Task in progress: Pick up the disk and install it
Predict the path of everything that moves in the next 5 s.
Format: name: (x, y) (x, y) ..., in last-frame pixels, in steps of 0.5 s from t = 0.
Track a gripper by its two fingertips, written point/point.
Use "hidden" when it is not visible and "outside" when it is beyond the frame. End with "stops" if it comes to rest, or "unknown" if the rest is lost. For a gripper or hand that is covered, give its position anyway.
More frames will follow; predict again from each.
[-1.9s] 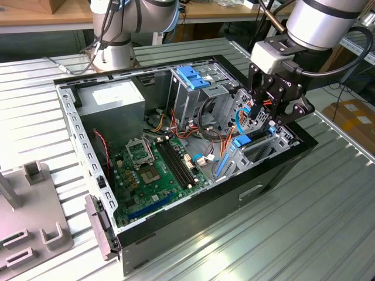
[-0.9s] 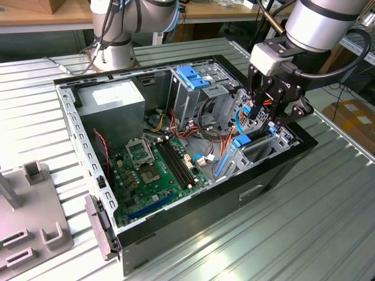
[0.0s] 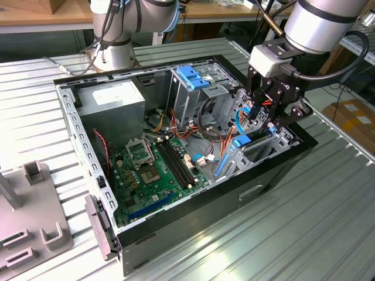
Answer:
gripper: (254, 117)/(265, 129) (254, 117)/(265, 128) (255, 116)/(266, 128) (254, 114)/(265, 126) (254, 114)/(265, 126) (254, 114)/(265, 126) (256, 113)/(267, 125) (256, 112)/(267, 124) (255, 110)/(266, 121) stops

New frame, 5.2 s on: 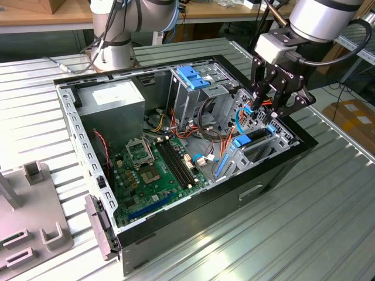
gripper: (257, 108)/(267, 119) (254, 110)/(265, 121) (254, 110)/(264, 121) (254, 110)/(264, 122) (254, 111)/(264, 121) (258, 115)/(260, 117) stops

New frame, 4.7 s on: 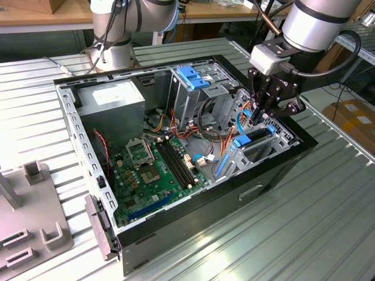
gripper: (257, 118)/(259, 119) (258, 118)/(259, 120) (258, 118)/(260, 120) (261, 121)/(263, 123) (260, 122)/(262, 124) (261, 123)/(263, 126) (260, 125)/(261, 127) stops

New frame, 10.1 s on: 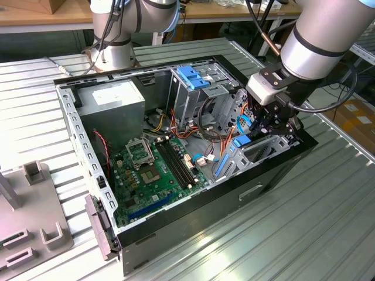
gripper: (256, 127)/(259, 132) (252, 123)/(264, 136) (251, 122)/(265, 137) (251, 122)/(265, 137) (252, 120)/(266, 135) (253, 118)/(267, 134) (249, 120)/(263, 136) (247, 121)/(261, 137) (255, 118)/(268, 133) (258, 117)/(271, 132) (260, 115)/(273, 130)

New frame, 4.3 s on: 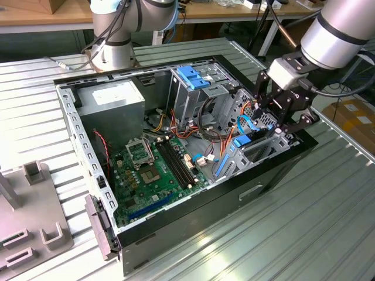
gripper: (258, 117)/(271, 132) (259, 116)/(272, 131) (260, 114)/(273, 130) (260, 114)/(273, 130) (260, 114)/(273, 129) (253, 106)/(266, 120) (254, 105)/(267, 119) (256, 105)/(269, 118) (256, 104)/(271, 117) stops

